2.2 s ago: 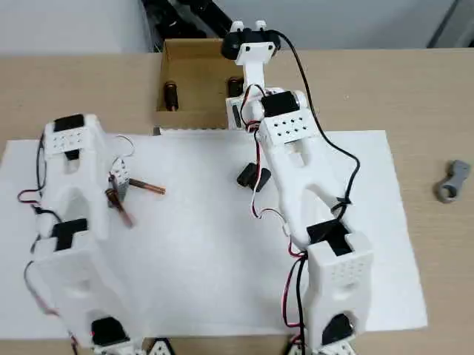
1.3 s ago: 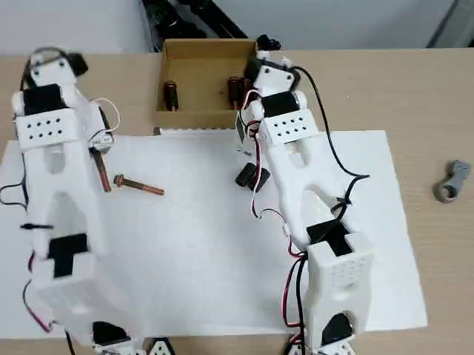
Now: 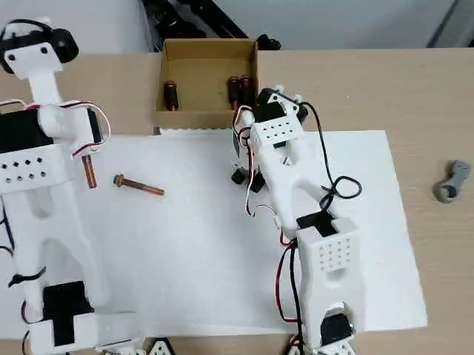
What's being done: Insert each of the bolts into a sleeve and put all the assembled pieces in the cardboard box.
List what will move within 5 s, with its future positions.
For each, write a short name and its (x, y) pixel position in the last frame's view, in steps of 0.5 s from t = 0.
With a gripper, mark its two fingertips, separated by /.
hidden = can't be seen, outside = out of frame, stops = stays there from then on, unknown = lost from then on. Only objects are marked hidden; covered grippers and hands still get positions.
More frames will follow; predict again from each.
copper bolt: (87, 161) (87, 161) (87, 161) (87, 161) (87, 161) (86, 160) (90, 160) (118, 155) (153, 147) (178, 147) (209, 142)
black sleeve: (260, 181) (260, 181) (261, 182) (271, 159) (282, 129) (293, 132) (297, 168) (281, 181) (260, 186) (251, 189) (249, 189)
left gripper: (77, 144)/(90, 142) (77, 144)/(90, 142) (77, 144)/(90, 142) (77, 144)/(90, 142) (77, 144)/(90, 142) (76, 143)/(89, 141) (80, 141)/(93, 138) (108, 137)/(123, 135) (143, 132)/(162, 131) (169, 129)/(189, 130) (199, 123)/(222, 126)
right gripper: (241, 171)/(270, 180) (242, 172)/(270, 181) (251, 178)/(270, 184) (261, 158)/(280, 160) (270, 131)/(292, 131) (279, 134)/(304, 132) (284, 168)/(308, 166) (268, 179)/(290, 174) (247, 184)/(268, 178) (239, 186)/(259, 180) (236, 186)/(256, 179)

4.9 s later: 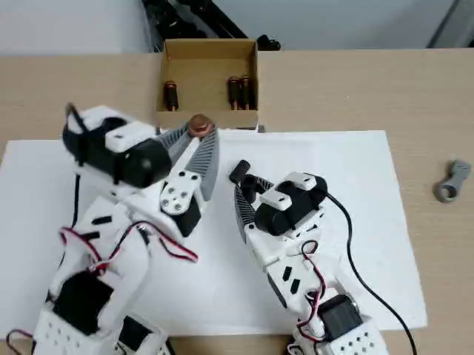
copper bolt: (200, 142) (244, 141) (242, 149) (238, 151) (239, 157) (230, 144) (230, 143) (244, 156) (231, 149) (228, 142) (234, 139)
left gripper: (190, 124)/(213, 126) (236, 121)/(258, 125) (233, 131)/(256, 136) (229, 133)/(251, 137) (231, 142)/(252, 145) (221, 129)/(243, 132) (220, 127)/(242, 130) (236, 139)/(258, 143) (222, 133)/(242, 135) (218, 126)/(239, 128) (225, 123)/(246, 126)

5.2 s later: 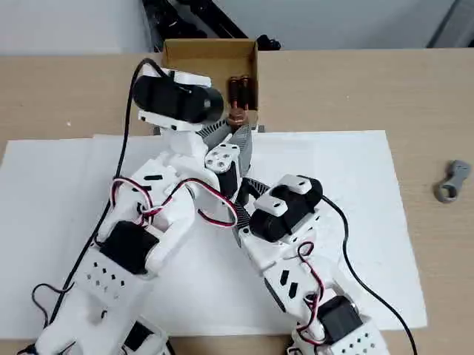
copper bolt: (236, 138) (241, 146) (242, 156) (245, 163) (253, 168) (261, 173) (258, 143) (247, 96) (234, 74) (231, 80) (229, 86)
black sleeve: (241, 192) (242, 193) hidden hidden hidden (264, 177) (258, 146) (247, 98) (234, 75) (231, 81) (229, 86)
left gripper: (228, 121)/(248, 125) (232, 128)/(253, 132) (234, 139)/(254, 142) (227, 142)/(249, 146) (217, 139)/(244, 145) (207, 137)/(239, 144) (157, 143)/(184, 149) (89, 156)/(108, 158) (68, 167)/(87, 167) (68, 167)/(87, 167) (72, 174)/(93, 170)
right gripper: (231, 190)/(250, 180) (231, 190)/(250, 180) (231, 188)/(250, 180) (235, 184)/(255, 176) (242, 178)/(263, 171) (249, 172)/(271, 165) (246, 140)/(269, 133) (236, 94)/(257, 88) (224, 72)/(241, 67) (223, 78)/(239, 74) (220, 84)/(240, 80)

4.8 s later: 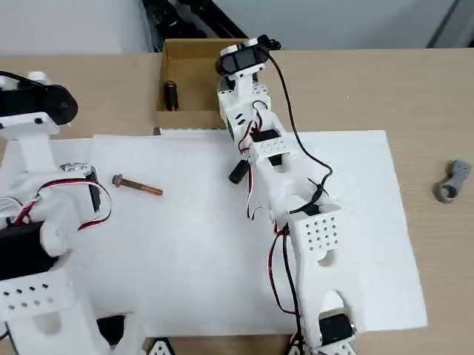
copper bolt: (229, 84) (228, 89) (203, 98) (194, 101) stops
copper bolt: (137, 185) (137, 185) (137, 185) (137, 185) (136, 187) (131, 193) (140, 171) (110, 166) (104, 185) (101, 189) (101, 189)
black sleeve: (229, 84) (228, 89) (202, 97) (194, 101) stops
left gripper: (68, 167)/(87, 167) (78, 185)/(101, 175) (98, 195)/(121, 177) (111, 196)/(135, 175) (118, 196)/(136, 180) (120, 190)/(131, 184) (129, 163)/(143, 157) (96, 154)/(110, 147) (87, 166)/(101, 159) (84, 169)/(97, 161) (84, 169)/(97, 161)
right gripper: (221, 82)/(238, 78) (220, 86)/(243, 83) (236, 90)/(259, 89) (244, 95)/(265, 94) (245, 100)/(266, 99) (243, 116)/(264, 117) (219, 135)/(242, 141) (220, 157)/(244, 166) (217, 165)/(241, 175) (218, 169)/(240, 177) (221, 170)/(238, 176)

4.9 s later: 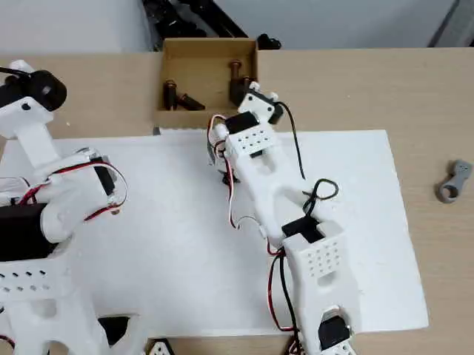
copper bolt: (101, 189) (101, 189) (96, 169) (95, 139) (136, 129) (151, 116) (208, 112) (227, 131) (228, 145) (225, 137) (226, 137)
black sleeve: (230, 175) (229, 169) hidden (279, 141) (299, 197) (278, 185) (235, 192) (235, 192) (241, 188) stops
left gripper: (84, 169)/(97, 161) (84, 169)/(97, 161) (77, 150)/(93, 142) (80, 126)/(101, 119) (123, 117)/(147, 113) (139, 106)/(163, 102) (197, 99)/(221, 98) (217, 117)/(240, 119) (218, 131)/(240, 134) (216, 124)/(239, 126) (216, 124)/(240, 125)
right gripper: (221, 171)/(238, 177) (221, 165)/(237, 171) (232, 138)/(252, 139) (265, 139)/(290, 133) (285, 196)/(310, 186) (265, 183)/(287, 173) (224, 192)/(243, 181) (224, 192)/(243, 181) (229, 188)/(249, 177) stops

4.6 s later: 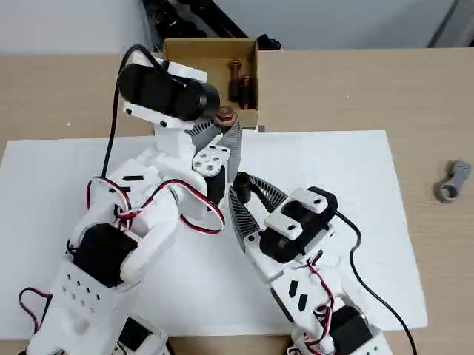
copper bolt: (225, 135) (226, 138) (228, 141) (227, 147) (229, 149) (237, 155) (243, 169) (241, 177) (238, 185) (248, 182) (254, 177)
black sleeve: (242, 187) (242, 187) (242, 187) (242, 187) (242, 188) (244, 188) hidden hidden (241, 192) (249, 186) (254, 181)
left gripper: (216, 121)/(238, 123) (216, 124)/(241, 126) (217, 127)/(243, 129) (217, 133)/(242, 136) (220, 134)/(244, 137) (229, 140)/(253, 144) (236, 153)/(258, 159) (234, 160)/(255, 167) (228, 163)/(256, 174) (215, 153)/(245, 161) (167, 151)/(196, 154)
right gripper: (230, 187)/(250, 176) (230, 187)/(250, 176) (230, 187)/(250, 176) (230, 187)/(250, 176) (230, 188)/(250, 176) (232, 188)/(252, 176) (233, 189)/(254, 176) (230, 189)/(251, 177) (230, 191)/(250, 180) (237, 184)/(259, 176) (242, 177)/(264, 170)

